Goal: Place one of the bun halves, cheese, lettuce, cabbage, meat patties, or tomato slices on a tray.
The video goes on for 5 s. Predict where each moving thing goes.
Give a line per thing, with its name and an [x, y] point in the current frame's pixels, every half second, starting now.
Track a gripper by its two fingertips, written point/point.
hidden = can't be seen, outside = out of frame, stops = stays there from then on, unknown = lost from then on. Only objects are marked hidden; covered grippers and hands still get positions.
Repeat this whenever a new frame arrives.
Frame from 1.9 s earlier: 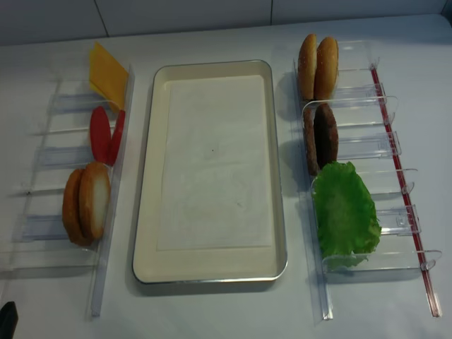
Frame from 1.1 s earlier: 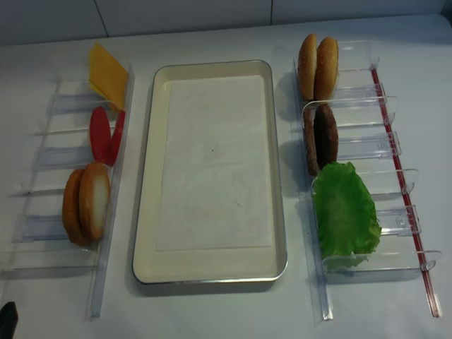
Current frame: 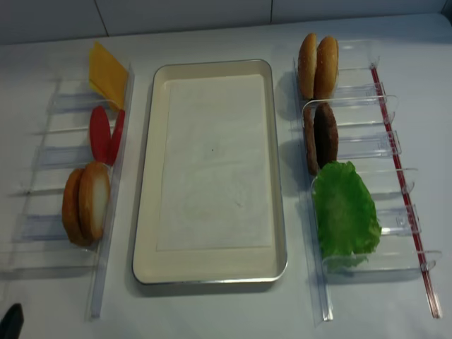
bun half with pale cut face: [95, 201] [95, 201] [95, 201] [95, 201] [95, 201] [95, 201] [95, 201] [95, 201] [95, 200] [96, 192] [96, 184]
black robot gripper: [18, 304]/[0, 295] [49, 258]/[2, 247] [62, 208]/[30, 207] [82, 175]/[50, 179] [95, 170]/[64, 175] [105, 177]/[77, 182] [106, 181]/[77, 186] [107, 184]/[78, 189] [105, 185]/[82, 189] [104, 178]/[82, 182] [104, 170]/[82, 173]

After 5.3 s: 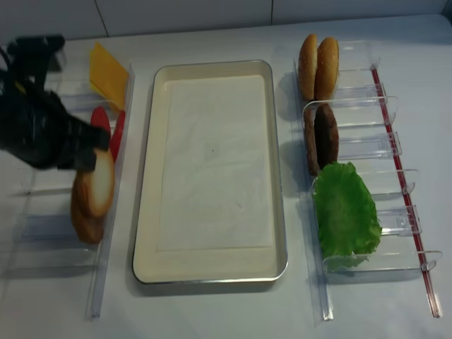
bun half with pale cut face: [96, 179] [120, 152] [177, 152] [214, 170] [219, 184] [218, 189] [215, 195] [211, 201] [209, 205] stops
black robot gripper: [104, 165]/[82, 168] [121, 138]/[103, 144] [169, 139]/[156, 149] [207, 157]/[194, 168] [213, 171]/[200, 181] [211, 178]/[198, 188] [209, 190]/[192, 197] [206, 203]/[184, 204] [186, 196]/[163, 192] [153, 169]/[129, 162] [107, 144]/[81, 137]

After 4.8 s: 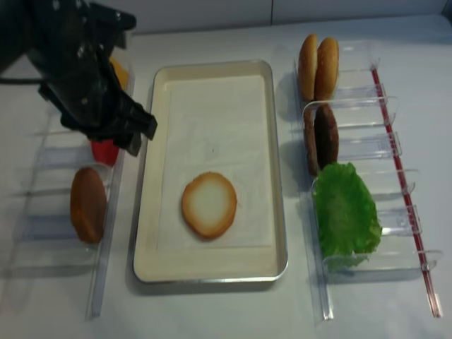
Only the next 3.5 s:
black robot gripper: [136, 155]/[112, 147] [77, 131]/[48, 127] outside outside [7, 314]/[0, 281] [56, 336]/[15, 304] [56, 336]/[15, 304] [45, 319]/[0, 302]

